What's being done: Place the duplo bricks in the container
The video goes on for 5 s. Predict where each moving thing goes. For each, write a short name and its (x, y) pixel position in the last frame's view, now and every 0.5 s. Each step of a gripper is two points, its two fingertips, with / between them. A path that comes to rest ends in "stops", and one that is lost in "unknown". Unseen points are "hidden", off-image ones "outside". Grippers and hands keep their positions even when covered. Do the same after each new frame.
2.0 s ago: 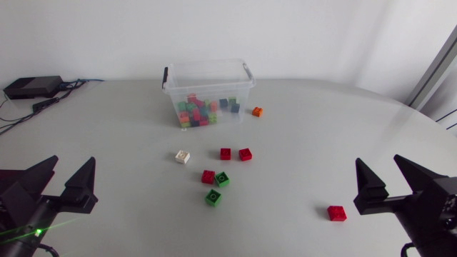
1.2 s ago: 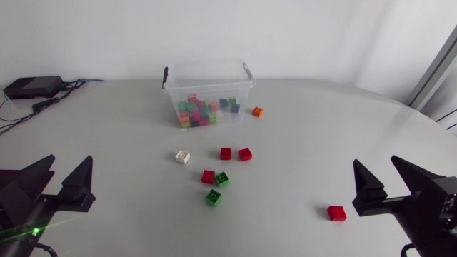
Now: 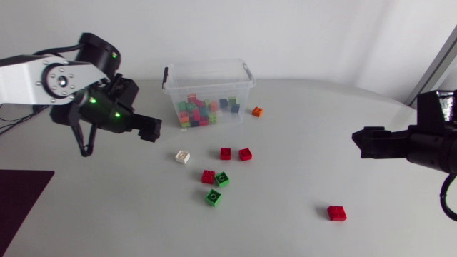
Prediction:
white duplo brick: (183, 156) (183, 156) (183, 156) (183, 156) (180, 153) (177, 135) (175, 112) (176, 86) (178, 67) (181, 58) (187, 110)
red duplo brick: (336, 213) (336, 213) (336, 213) (336, 213) (336, 213) (336, 213) (335, 209) (322, 185) (310, 163) (297, 145) (296, 146)
robot's left gripper: (132, 133)/(161, 140) (166, 141)/(190, 150) (174, 150)/(193, 159) (176, 155)/(188, 160) (178, 157)/(186, 161) (173, 136)/(181, 139) (173, 113)/(181, 115) (177, 91)/(186, 92) (175, 58)/(184, 59) (179, 57)/(187, 58) (174, 60)/(195, 62)
robot's right gripper: (347, 140)/(385, 140) (339, 161)/(373, 159) (333, 169)/(364, 166) (331, 183)/(359, 180) (330, 202)/(356, 199) (328, 213)/(350, 210) (328, 215)/(340, 213) (323, 195)/(332, 193) (301, 162)/(311, 158) (290, 147)/(299, 143) (288, 148)/(297, 144)

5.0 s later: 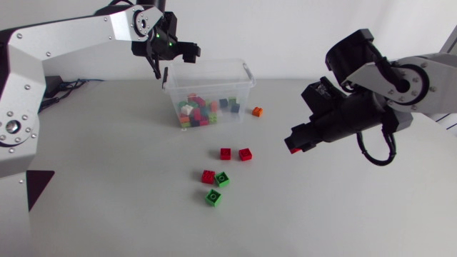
red duplo brick: (296, 146) (285, 124) (259, 99) (244, 73) (236, 61) (232, 56) (230, 58) (225, 81) (221, 108) (225, 108) (226, 109)
robot's left gripper: (174, 60)/(195, 62) (165, 60)/(194, 63) (151, 89)/(179, 96) (153, 98)/(182, 107) (151, 98)/(181, 107) (151, 98)/(181, 107) (151, 99)/(180, 108) (151, 99)/(180, 108) (154, 104)/(183, 114) (174, 135)/(198, 152) (185, 155)/(195, 180)
robot's right gripper: (288, 148)/(297, 144) (279, 126)/(289, 122) (252, 99)/(262, 96) (238, 73)/(248, 71) (231, 62)/(241, 60) (227, 57)/(236, 55) (225, 61)/(233, 59) (225, 60)/(233, 59) (220, 71)/(244, 66) (235, 76)/(264, 71) (242, 120)/(271, 108)

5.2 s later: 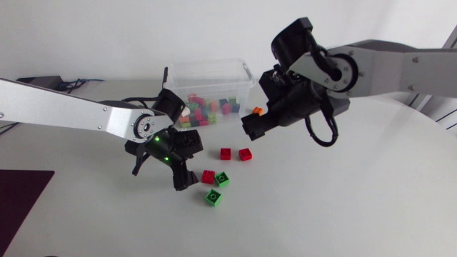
red duplo brick: (208, 176) (208, 176) (208, 178) (204, 172) (197, 157) (190, 133) (187, 109) (187, 83) (186, 66) (185, 60) (188, 73)
robot's left gripper: (192, 160)/(197, 186) (204, 166)/(202, 192) (208, 174)/(206, 191) (205, 180)/(203, 188) (194, 156)/(194, 164) (187, 137)/(188, 146) (184, 101)/(188, 108) (183, 79)/(189, 85) (181, 67)/(187, 71) stops
robot's right gripper: (246, 136)/(274, 124) (252, 150)/(279, 139) (250, 155)/(275, 145) (242, 159)/(266, 149) (239, 160)/(258, 151) (238, 160)/(251, 153) (240, 146)/(248, 143) (242, 121)/(251, 119) (244, 95)/(253, 93) (244, 89)/(254, 87) (244, 84)/(254, 82)

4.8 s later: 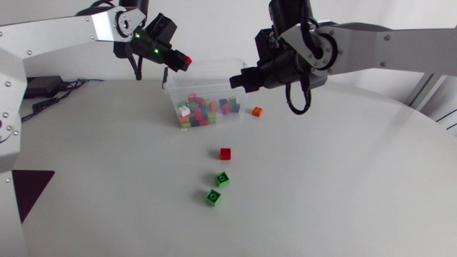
red duplo brick: (184, 62) (193, 88) (203, 114) stops
robot's left gripper: (182, 64)/(188, 68) (174, 66)/(192, 76) (157, 71)/(179, 84) (150, 78)/(174, 93) (146, 80)/(170, 97) (145, 81)/(170, 98) (145, 81)/(170, 97) (146, 78)/(171, 95) (146, 79)/(171, 97) (163, 105)/(186, 127) (187, 152)/(202, 178)
robot's right gripper: (243, 87)/(253, 85) (244, 81)/(254, 79) (235, 65)/(245, 63) (226, 54)/(236, 53) (220, 44)/(230, 43) (219, 33)/(229, 32) (211, 52)/(221, 51) (202, 51)/(226, 49) (229, 54)/(256, 52) (258, 83)/(282, 80) (269, 100)/(289, 96)

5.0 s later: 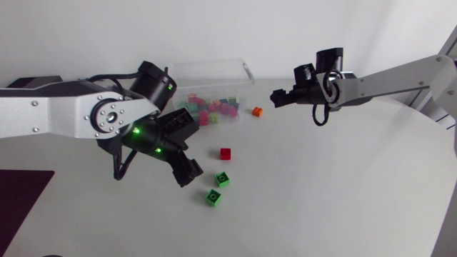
orange duplo brick: (257, 111) (257, 111) (257, 111) (257, 111) (257, 111) (257, 111) (257, 111) (265, 107) (273, 102) (287, 94) (298, 85)
robot's left gripper: (187, 152)/(202, 178) (191, 178)/(205, 204) (195, 184)/(210, 208) (194, 185)/(210, 210) (196, 185)/(211, 209) (197, 186)/(212, 210) (197, 186)/(213, 211) (195, 188)/(211, 212) (198, 191)/(214, 216) (200, 189)/(218, 212) (201, 190)/(219, 208)
robot's right gripper: (269, 100)/(289, 96) (260, 111)/(277, 104) (255, 118)/(269, 110) (256, 117)/(270, 109) (256, 118)/(269, 110) (253, 117)/(265, 109) (253, 117)/(263, 110) (255, 118)/(260, 115) (272, 105)/(278, 102) (284, 99)/(291, 96) (293, 92)/(300, 89)

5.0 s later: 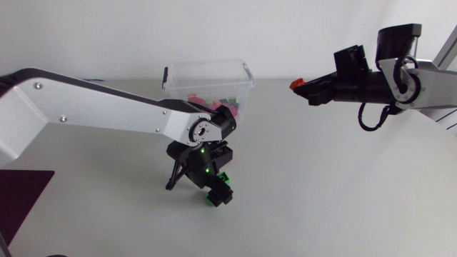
orange duplo brick: (298, 85) (293, 71) (256, 62) (237, 61) (226, 60) (224, 63) (224, 86) (226, 116) stops
green duplo brick: (213, 198) (214, 196) hidden (182, 146) (180, 132) hidden hidden hidden hidden hidden hidden
robot's left gripper: (201, 190)/(219, 208) (207, 198)/(214, 205) (195, 187)/(202, 194) (179, 161)/(187, 167) (177, 133)/(185, 138) (174, 114)/(182, 118) (171, 100)/(180, 104) (171, 68)/(180, 71) (180, 67)/(189, 69) (187, 69)/(195, 71) (185, 64)/(202, 68)
robot's right gripper: (293, 92)/(300, 89) (286, 78)/(294, 76) (252, 69)/(260, 67) (231, 65)/(239, 62) (223, 66)/(230, 64) (223, 71)/(230, 69) (215, 71)/(233, 66) (220, 70)/(244, 63) (224, 103)/(249, 93) (234, 134)/(257, 121) (229, 150)/(251, 135)

